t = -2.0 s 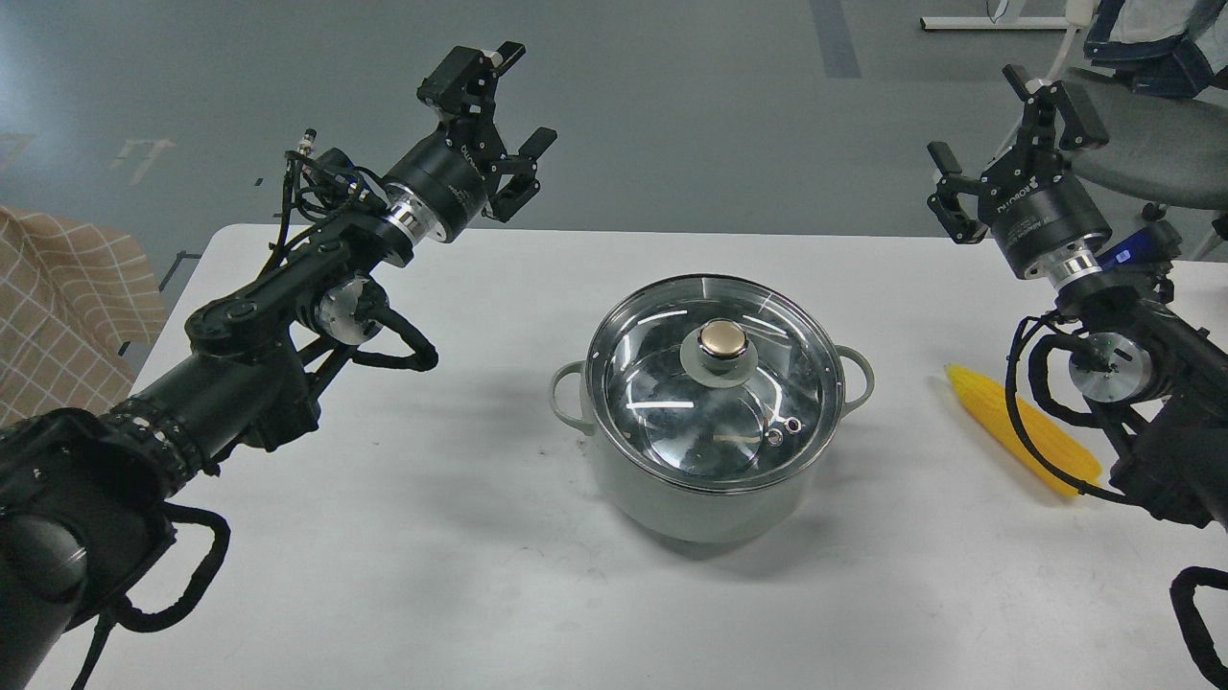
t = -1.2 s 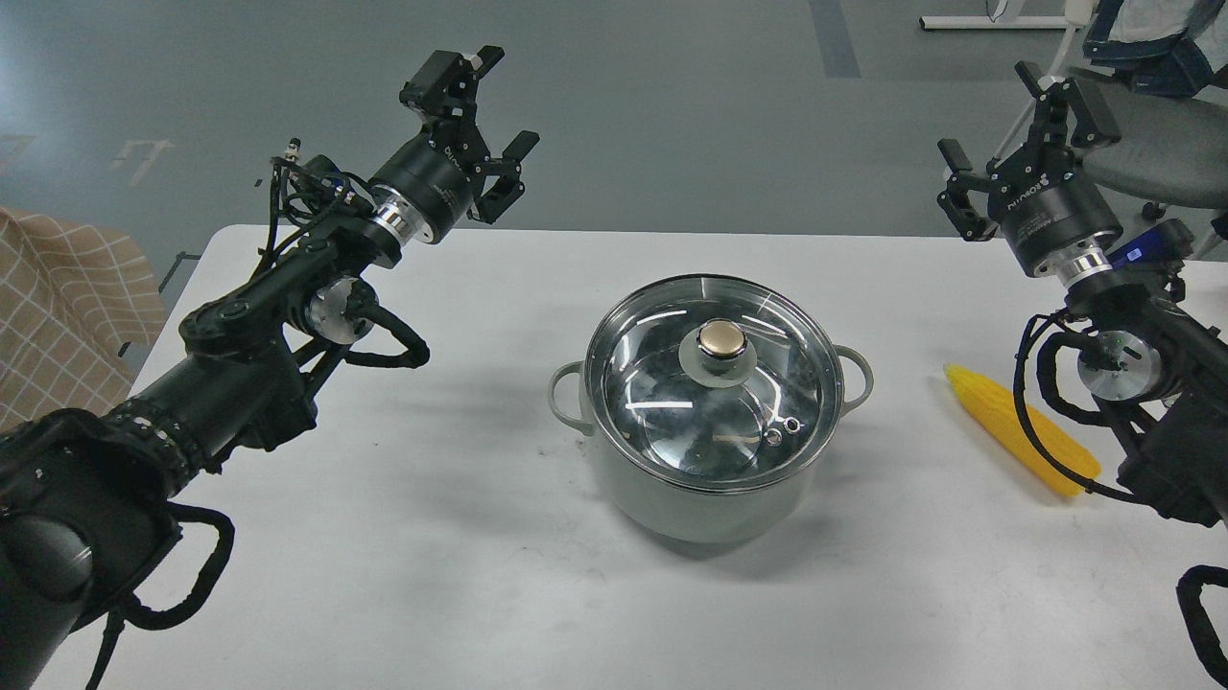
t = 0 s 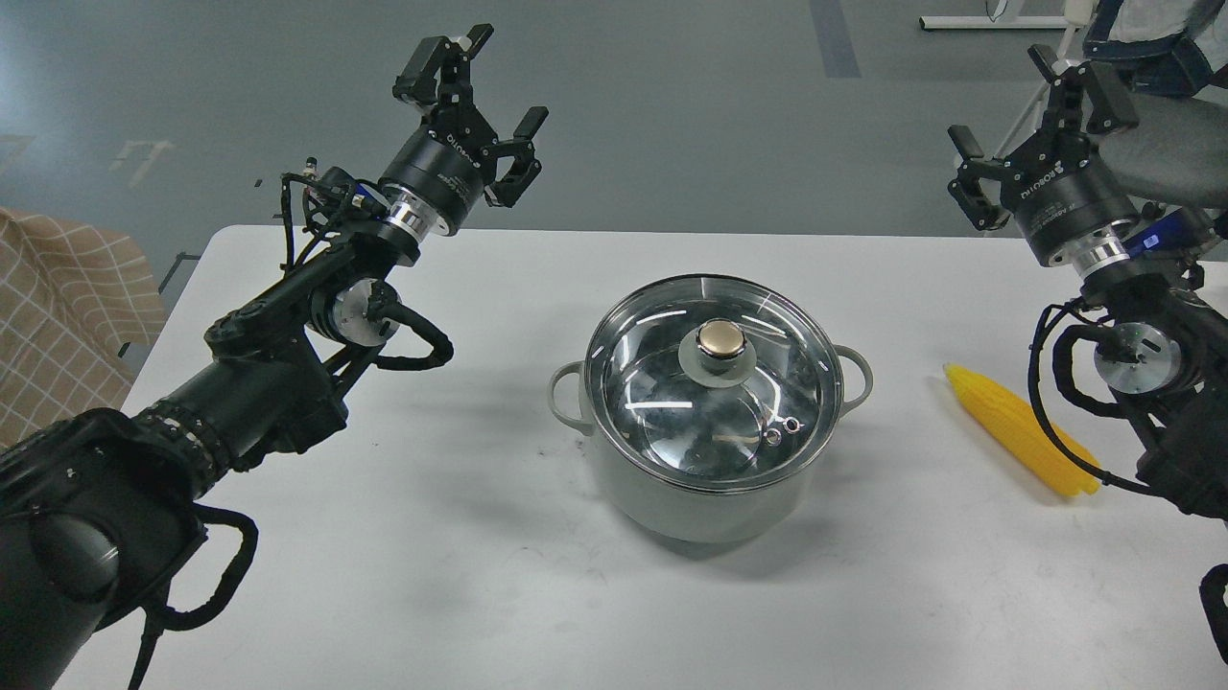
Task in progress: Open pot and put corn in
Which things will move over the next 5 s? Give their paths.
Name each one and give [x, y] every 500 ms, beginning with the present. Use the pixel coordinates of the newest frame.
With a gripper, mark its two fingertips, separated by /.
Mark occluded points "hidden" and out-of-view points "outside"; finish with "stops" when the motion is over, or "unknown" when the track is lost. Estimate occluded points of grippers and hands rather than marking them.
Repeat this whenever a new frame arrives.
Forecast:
glass pot lid: [714, 381] [714, 381] [714, 381] [714, 381] [714, 381] [714, 381] [714, 381] [712, 375] [645, 196] [398, 289] [339, 352]
robot's left gripper: [484, 34]/[539, 108] [472, 19]/[530, 93] outside/[541, 70] outside/[621, 36] [798, 320]/[759, 235] [781, 360]/[744, 286] [758, 378]/[726, 317] [746, 344]/[746, 344] [680, 153]/[679, 151] [392, 237]/[390, 235] [352, 327]/[350, 326]
robot's right gripper: [1028, 55]/[953, 129] [1034, 45]/[959, 121] [1049, 47]/[976, 124] [1071, 87]/[1001, 161] [1108, 99]/[1036, 173] [1128, 107]/[1054, 181] [1124, 113]/[1051, 187] [1121, 118]/[1048, 191] [1124, 114]/[1050, 188] [1123, 118]/[1049, 192] [1119, 129]/[1046, 201]

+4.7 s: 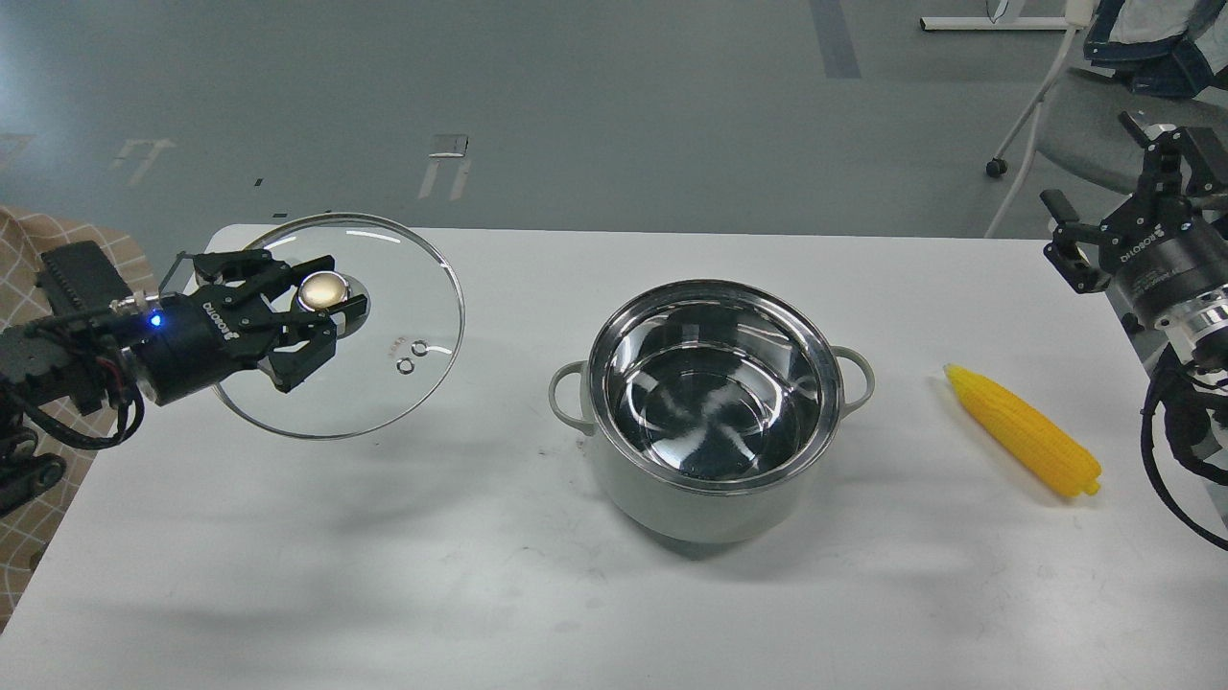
glass pot lid: [336, 326] [341, 373] [347, 421] [358, 434] stops
yellow corn cob: [1025, 431] [1025, 431] [1025, 431] [1025, 431] [1025, 431] [1025, 431] [1025, 431] [1025, 431] [1025, 429] [1027, 385] [974, 279]
robot's left gripper: [351, 292]/[349, 290] [356, 344]/[354, 343] [356, 385]/[349, 380] [386, 412]/[344, 382] [376, 374]/[320, 340] [308, 39]/[302, 95] outside/[373, 66] outside/[404, 77] [374, 5]/[408, 88] stops
robot's right gripper: [1119, 122]/[1045, 195] [1118, 136]/[1046, 207] [1117, 144]/[1045, 214] [1116, 146]/[1044, 217] [1118, 148]/[1047, 219] [1134, 121]/[1113, 194] [1050, 345]/[1118, 336] [1034, 437]/[1099, 406] [1004, 448]/[1058, 418] [1008, 443]/[1015, 439] [1000, 262]/[1007, 256]

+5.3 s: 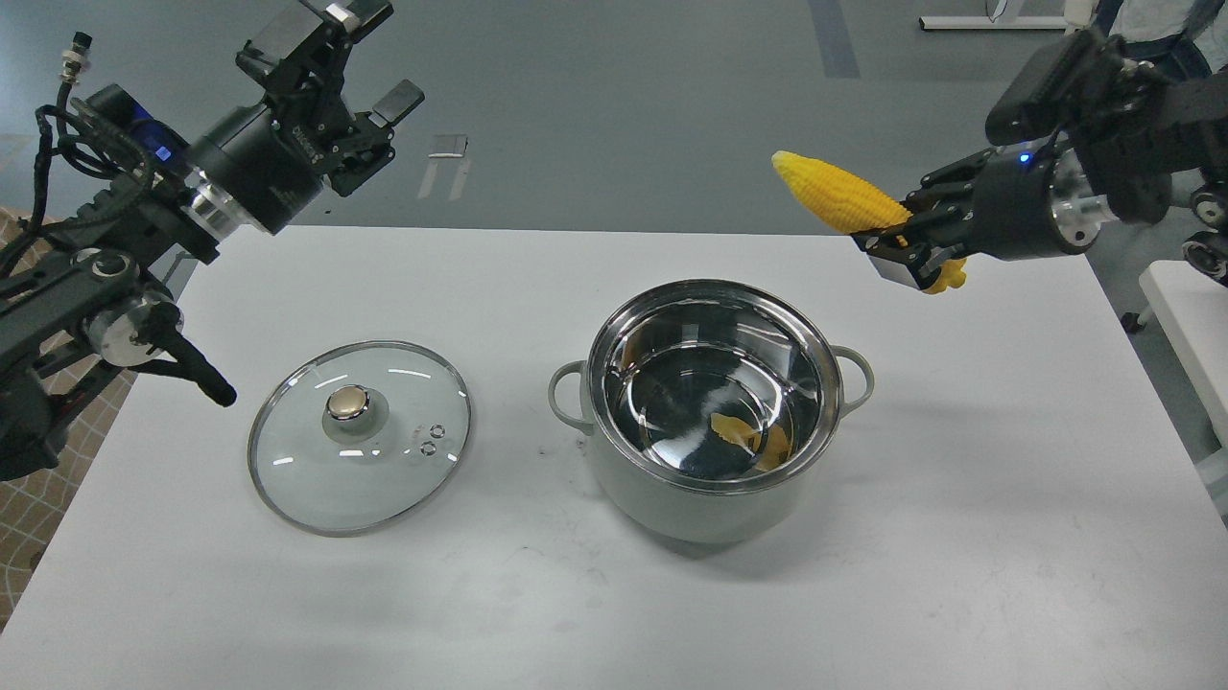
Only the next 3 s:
yellow corn cob: [869, 220] [769, 320] [733, 364] [712, 408] stops
robot's right gripper: [877, 240]/[884, 232] [755, 357]/[763, 341] [731, 406]/[751, 363] [726, 418]/[750, 364] [724, 131]/[784, 114] outside/[900, 58] unknown

